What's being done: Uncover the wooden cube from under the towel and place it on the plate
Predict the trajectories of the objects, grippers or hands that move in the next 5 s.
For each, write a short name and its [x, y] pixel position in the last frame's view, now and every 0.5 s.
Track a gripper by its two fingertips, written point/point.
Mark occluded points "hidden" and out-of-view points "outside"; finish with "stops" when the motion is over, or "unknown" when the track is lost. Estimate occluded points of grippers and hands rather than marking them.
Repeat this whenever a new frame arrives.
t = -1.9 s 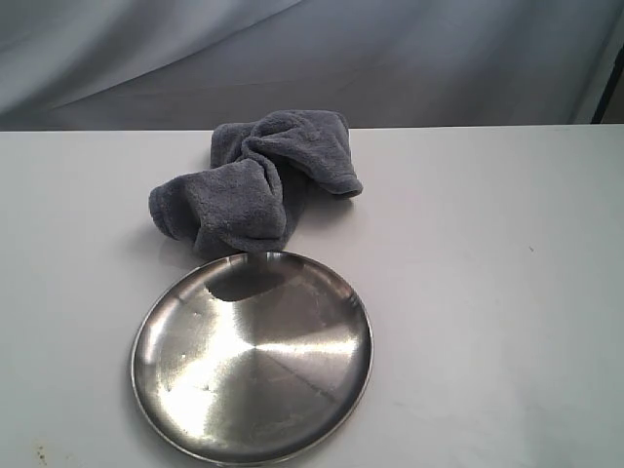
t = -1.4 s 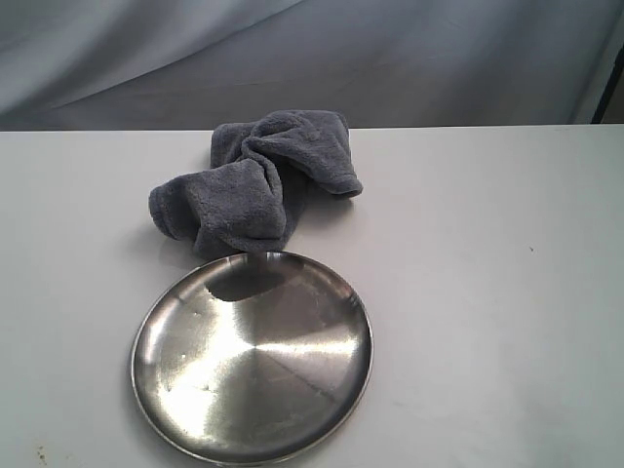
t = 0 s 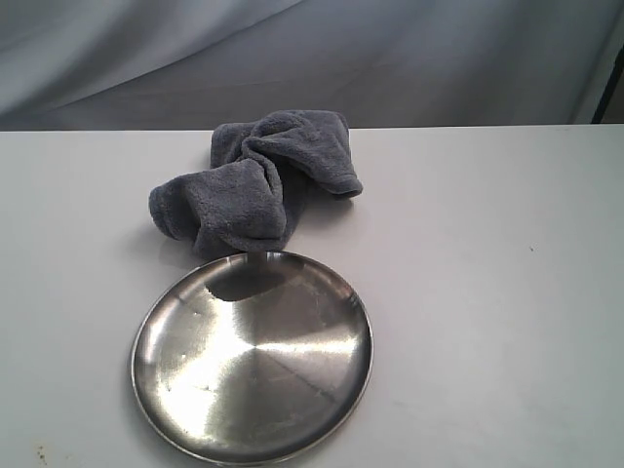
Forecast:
robot's right gripper: outside outside outside outside outside outside outside outside outside [328, 26]/[328, 26] [233, 165]/[233, 165]

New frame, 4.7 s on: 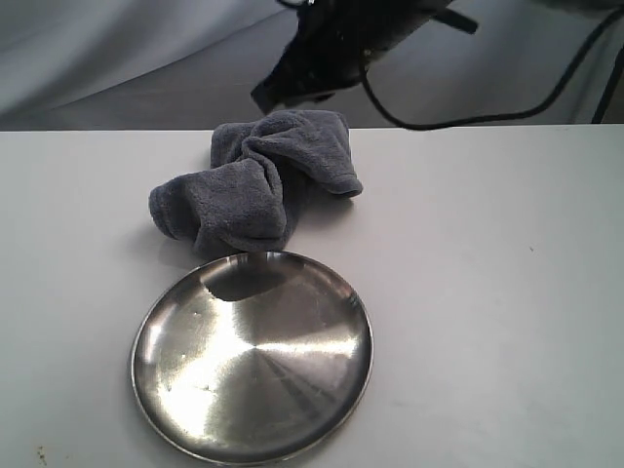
robot's right gripper: [284, 98]/[284, 98] [187, 172]/[187, 172] [253, 113]/[253, 113] [230, 204]/[230, 204] [176, 73]/[176, 73] [203, 209]/[238, 162] [207, 232]/[249, 174] [215, 230]/[254, 170] [261, 226]/[295, 169] [269, 238]/[294, 195] [281, 217]/[282, 215]

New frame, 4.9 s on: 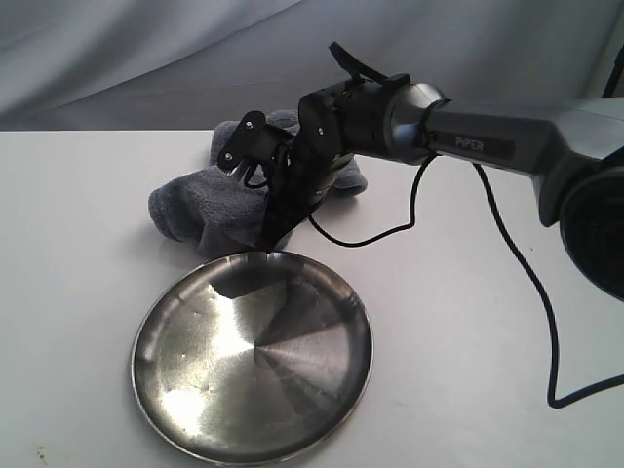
grey towel: [256, 184] [267, 190] [270, 179] [273, 167] [286, 154] [341, 135] [413, 132] [489, 146] [463, 203] [448, 243] [442, 257]
robot's right gripper: [280, 216]/[282, 214] [279, 188]/[279, 187] [252, 136]/[252, 135] [241, 104]/[242, 103] [266, 46]/[267, 45] outside outside outside [478, 66]/[480, 65] [432, 189]/[433, 188] [415, 241]/[416, 240]

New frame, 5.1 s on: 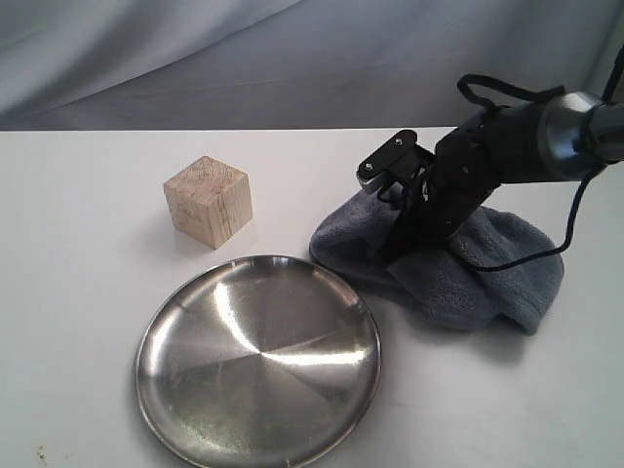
grey towel: [442, 258] [436, 253] [436, 244] stops
robot's right gripper: [413, 239]/[414, 238] [381, 258]/[434, 210] [380, 200]/[445, 151] [330, 192]/[388, 130] [213, 129]/[213, 129] [213, 63]/[213, 63] [202, 88]/[230, 71] [149, 131]/[212, 79] [172, 176]/[226, 124] [176, 187]/[228, 136] [181, 203]/[232, 154]

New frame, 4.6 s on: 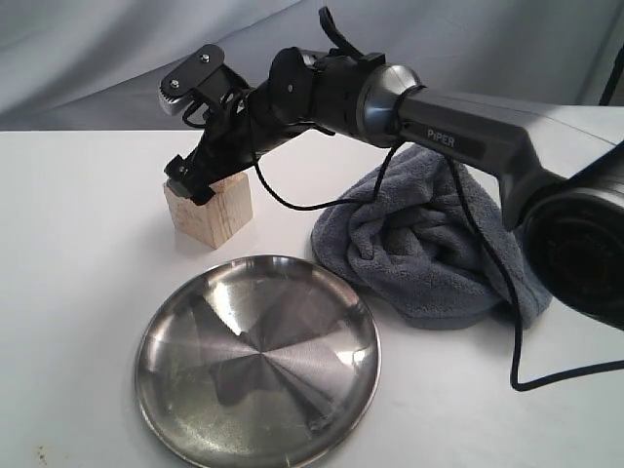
wooden cube: [209, 201] [209, 201] [208, 202] [209, 201] [209, 197] [212, 196] [231, 214] [275, 284] [241, 330] [244, 324] [253, 326]
robot's right gripper: [175, 187]/[228, 137] [183, 209]/[234, 161] [186, 220]/[236, 173] [190, 214]/[230, 177] [176, 187]/[219, 146] [177, 190]/[219, 146] [204, 198]/[241, 149] [244, 283]/[278, 235] [209, 336]/[236, 272] [228, 340]/[253, 275] [257, 355]/[278, 290]

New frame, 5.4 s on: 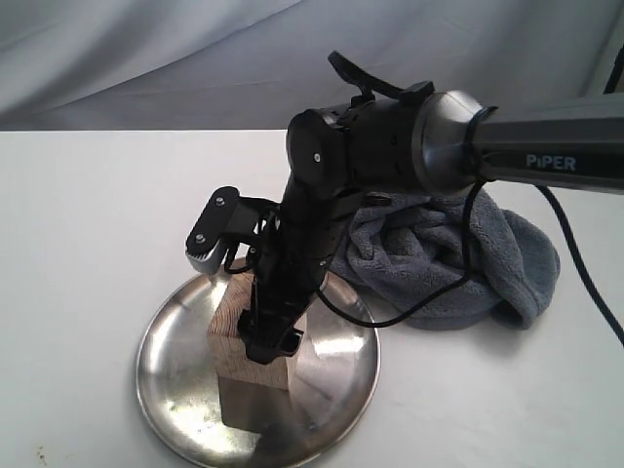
robot's right gripper: [257, 356]/[279, 291] [245, 329]/[279, 244] [317, 148]/[361, 17] outside outside outside outside outside outside outside outside

